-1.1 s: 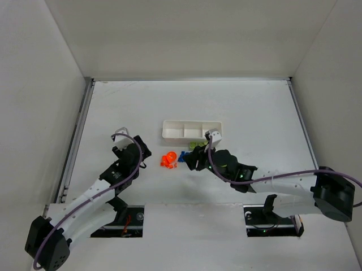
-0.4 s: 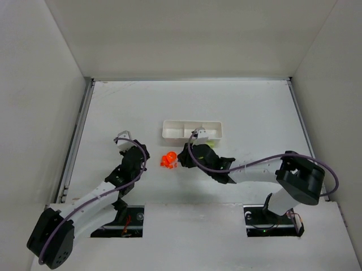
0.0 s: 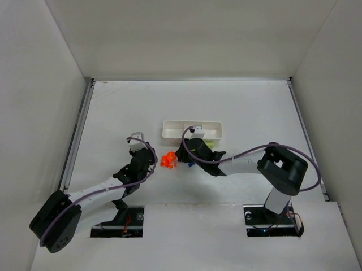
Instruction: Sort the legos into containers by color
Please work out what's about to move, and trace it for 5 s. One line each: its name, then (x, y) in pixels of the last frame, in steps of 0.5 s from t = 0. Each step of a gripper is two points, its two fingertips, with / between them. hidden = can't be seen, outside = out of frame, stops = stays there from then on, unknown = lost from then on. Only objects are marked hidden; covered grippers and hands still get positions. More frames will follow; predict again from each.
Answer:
round orange lego piece: (171, 156) (171, 156) (172, 154) (184, 140) (213, 124) (212, 128) (212, 131) stops
curved orange lego piece: (165, 160) (165, 160) (165, 160) (166, 160) (166, 160) (166, 161) (167, 159) (180, 144) (201, 130) (209, 135) (209, 135)
robot's left gripper: (147, 149)/(153, 148) (153, 149)/(159, 148) (157, 152)/(163, 151) (159, 155)/(165, 154) (158, 157)/(164, 157) (160, 159)/(165, 159) (161, 158)/(163, 158) (161, 153)/(163, 153) (189, 128)/(190, 128) (208, 122)/(211, 122) (191, 131)/(195, 131)
robot's right gripper: (176, 152)/(181, 152) (174, 154)/(178, 154) (175, 154)/(175, 154) (183, 141)/(183, 141) (216, 122)/(216, 122) (223, 124)/(223, 124) (220, 124)/(224, 125) (230, 120)/(236, 122) (235, 128)/(242, 131) (236, 127)/(243, 130) (231, 132)/(232, 132)

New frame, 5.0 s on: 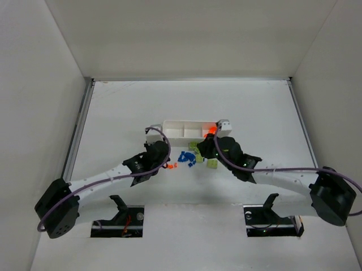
robot's left gripper: (161, 150)/(166, 149) (149, 158)/(154, 156) (147, 159)/(152, 158) (152, 161)/(158, 160) (160, 166)/(167, 166) (164, 168)/(172, 168) (166, 167)/(174, 168) (168, 165)/(175, 166) (169, 163)/(175, 164) (170, 164)/(174, 164) (180, 147)/(184, 147)
robot's right gripper: (198, 144)/(201, 144) (176, 163)/(184, 162) (175, 162)/(180, 162) (174, 162)/(178, 162) (177, 160)/(178, 160) (197, 135)/(197, 135) (214, 127)/(217, 128) (211, 127)/(217, 128) (213, 131)/(219, 132) (214, 133)/(220, 134) (223, 137)/(226, 137)

